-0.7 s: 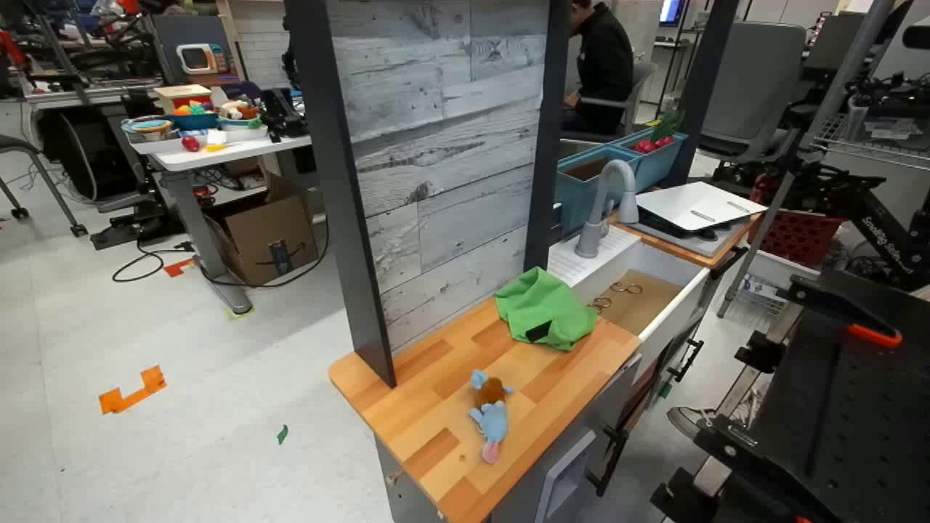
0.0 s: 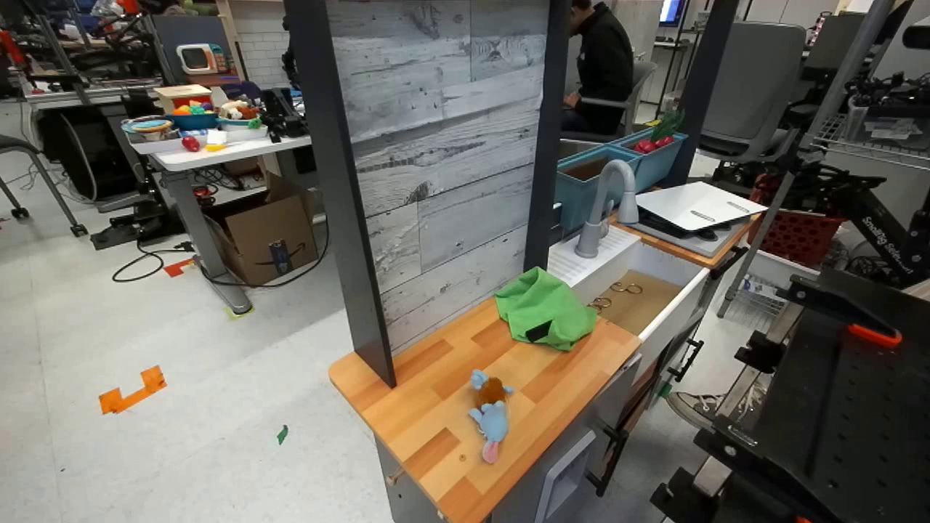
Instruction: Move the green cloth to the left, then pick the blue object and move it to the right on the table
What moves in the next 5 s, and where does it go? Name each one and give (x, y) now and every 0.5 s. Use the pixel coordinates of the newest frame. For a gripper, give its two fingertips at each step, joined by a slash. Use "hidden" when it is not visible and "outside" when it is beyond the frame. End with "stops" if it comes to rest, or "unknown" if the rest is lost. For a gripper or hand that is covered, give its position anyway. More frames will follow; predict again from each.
green cloth: (545, 308) (545, 308) (545, 308) (545, 308) (545, 308) (545, 308) (545, 308) (542, 313) (522, 324) (481, 347) (453, 357)
gripper: outside (760, 137)/(695, 128) (655, 213)/(585, 221) (597, 284)/(538, 292) (581, 296)/(524, 305) (580, 291)/(526, 298) (585, 305)/(534, 310) (587, 312)/(538, 318) (563, 328)/(514, 337) (524, 346)/(473, 359) (491, 346)/(438, 361)

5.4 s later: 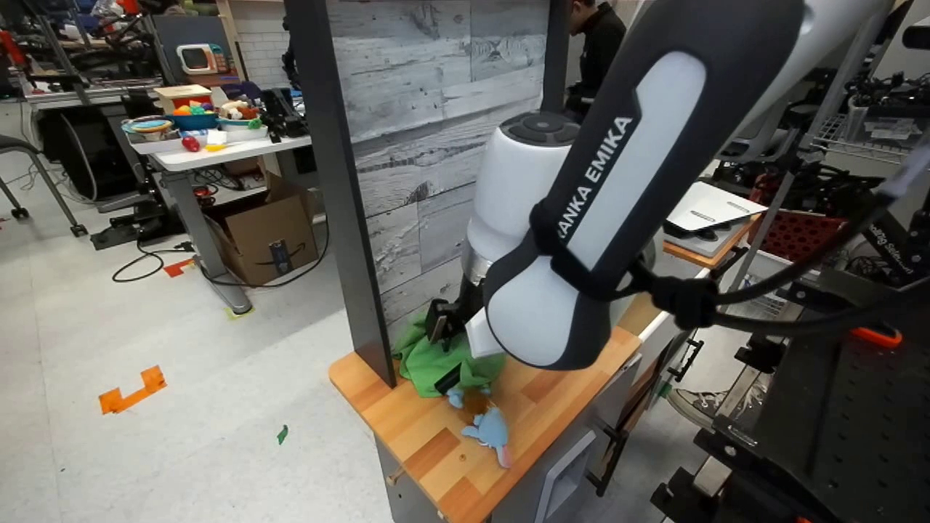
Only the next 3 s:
blue and brown plush toy: (482, 423) (482, 423) (482, 423) (482, 423) (477, 426) (470, 417) (466, 355)
gripper: (500, 334)/(447, 346) (533, 350)/(475, 364) (534, 366)/(472, 380) (519, 393)/(456, 411) (489, 419)/(440, 434) (469, 415)/(456, 419) (452, 358)/(445, 358)

